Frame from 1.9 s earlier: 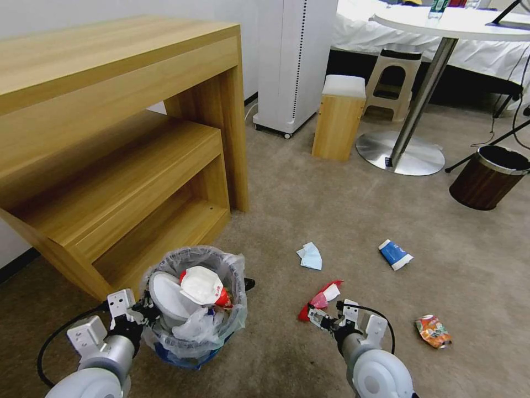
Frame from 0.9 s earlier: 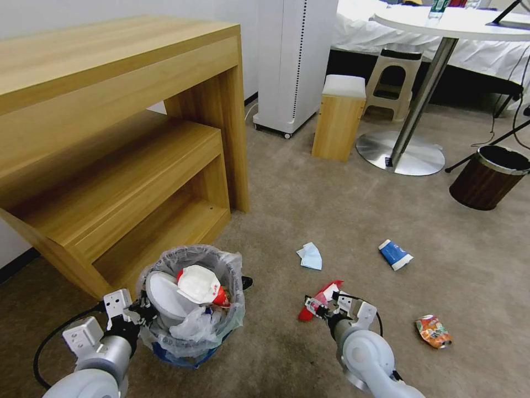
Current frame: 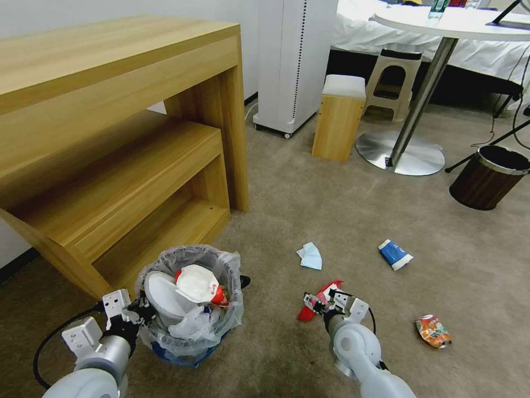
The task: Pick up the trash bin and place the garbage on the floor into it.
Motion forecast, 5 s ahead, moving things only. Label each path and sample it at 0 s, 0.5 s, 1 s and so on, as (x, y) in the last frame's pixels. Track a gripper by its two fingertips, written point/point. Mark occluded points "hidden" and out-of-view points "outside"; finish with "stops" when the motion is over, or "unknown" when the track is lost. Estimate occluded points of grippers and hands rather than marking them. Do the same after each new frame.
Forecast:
robot's right gripper: (331, 309)/(306, 294) (333, 311)/(308, 296) (334, 317)/(309, 303) (331, 315)/(307, 301) (328, 313)/(304, 300) (324, 312)/(300, 299) (324, 312)/(299, 300) (324, 309)/(301, 298) (323, 307)/(306, 299) (322, 308)/(309, 302) (322, 308)/(314, 305)

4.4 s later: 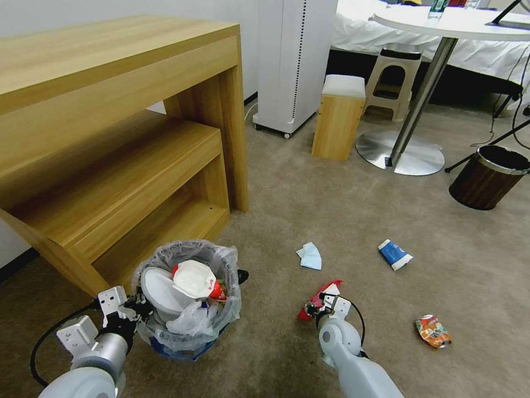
blue trash bin with plastic liner: (187, 299) (189, 300) (189, 300) (189, 301) (189, 301) (189, 301) (190, 302) (193, 304) (196, 305) (200, 307) (207, 313)
red and white wrapper: (320, 300) (320, 300) (320, 300) (319, 300) (319, 300) (321, 302) (319, 306) (317, 303) (317, 295) (318, 288) (316, 279)
robot's left gripper: (150, 285)/(150, 285) (151, 286)/(152, 285) (151, 285)/(152, 285) (152, 286)/(152, 286) (151, 287)/(152, 287) (152, 287)/(152, 287) (152, 288)/(152, 288) (155, 290)/(155, 289) (156, 290)/(157, 289) (163, 291)/(163, 291) (170, 296)/(170, 296)
robot's right gripper: (322, 308)/(308, 302) (322, 308)/(313, 304) (319, 308)/(314, 306) (315, 306)/(313, 306) (312, 307)/(312, 307) (316, 307)/(315, 307) (317, 302)/(317, 302) (321, 293)/(321, 293) (319, 289)/(319, 289) (318, 277)/(318, 277) (318, 264)/(318, 264)

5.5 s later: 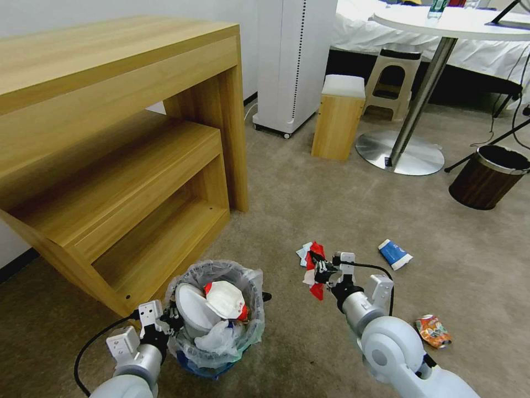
blue trash bin with plastic liner: (215, 318) (219, 320) (225, 322) (230, 323) (232, 324) (234, 325) (237, 326) (240, 327) stops
red and white wrapper: (315, 270) (298, 259) (277, 266) (261, 280) (254, 298) (250, 309) (246, 314) (246, 315) (243, 319) (240, 324) (239, 327)
robot's left gripper: (179, 300)/(180, 300) (185, 301)/(185, 301) (190, 303)/(190, 303) (194, 304)/(194, 304) (197, 305)/(198, 305) (200, 306)/(200, 306) (204, 306)/(204, 306) stops
robot's right gripper: (312, 253)/(312, 253) (295, 240)/(295, 240) (274, 241)/(274, 241) (256, 259)/(256, 259) (250, 282)/(250, 282) (243, 296)/(243, 296) (232, 300)/(232, 300) (234, 302)/(234, 303) (240, 294)/(237, 299) (247, 289)/(232, 314) (252, 282)/(231, 320)

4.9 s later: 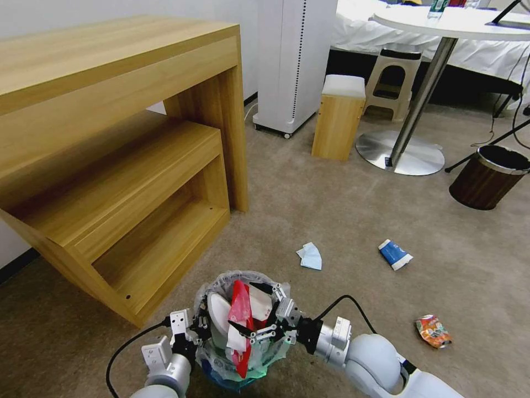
blue trash bin with plastic liner: (242, 330) (238, 327) (235, 323) (231, 320) (221, 310) (216, 305) (214, 302) stops
red and white wrapper: (240, 328) (236, 324) (232, 320) (229, 317) (218, 308) (212, 304) stops
robot's left gripper: (207, 308)/(207, 308) (204, 309)/(204, 309) (201, 306)/(201, 305) (197, 301)/(197, 301) (186, 294)/(187, 294) (179, 288)/(179, 288) stops
robot's right gripper: (252, 285)/(231, 323) (260, 264)/(235, 297) (300, 234)/(268, 246) (351, 242)/(316, 242) (374, 245)/(338, 241) (393, 244)/(357, 235) (413, 245)/(376, 234) (404, 229)/(369, 229) (402, 246)/(367, 250) (410, 246)/(373, 247) (417, 246)/(380, 246)

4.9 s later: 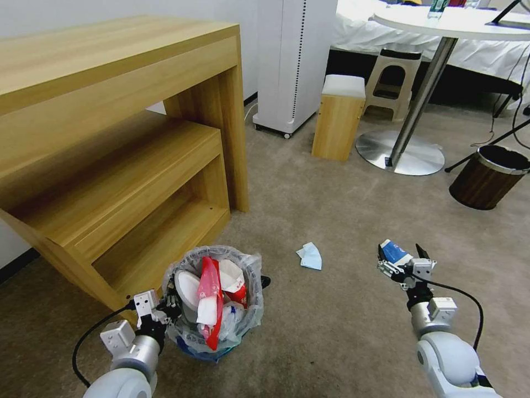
robot's right gripper: (417, 246)/(379, 246) (417, 247)/(379, 248) (418, 246)/(380, 247) (417, 246)/(380, 248) (418, 246)/(380, 247) (414, 247)/(376, 248) (399, 248)/(364, 251) (370, 261)/(339, 266) (354, 276)/(325, 282) (342, 301)/(314, 310) (336, 308)/(308, 315)

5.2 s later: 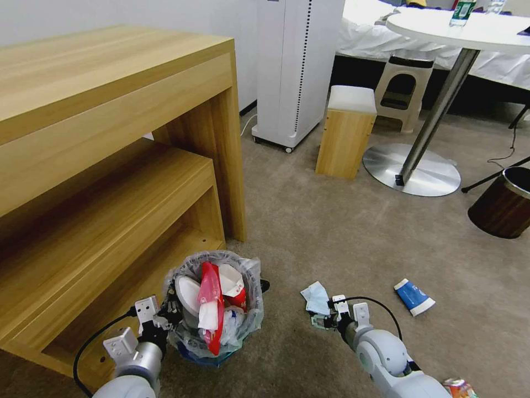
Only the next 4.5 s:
robot's right gripper: (337, 307)/(309, 312) (341, 301)/(314, 304) (339, 296)/(312, 299) (334, 295)/(308, 298) (337, 295)/(311, 298) (338, 295)/(312, 298) (332, 294)/(306, 298) stops

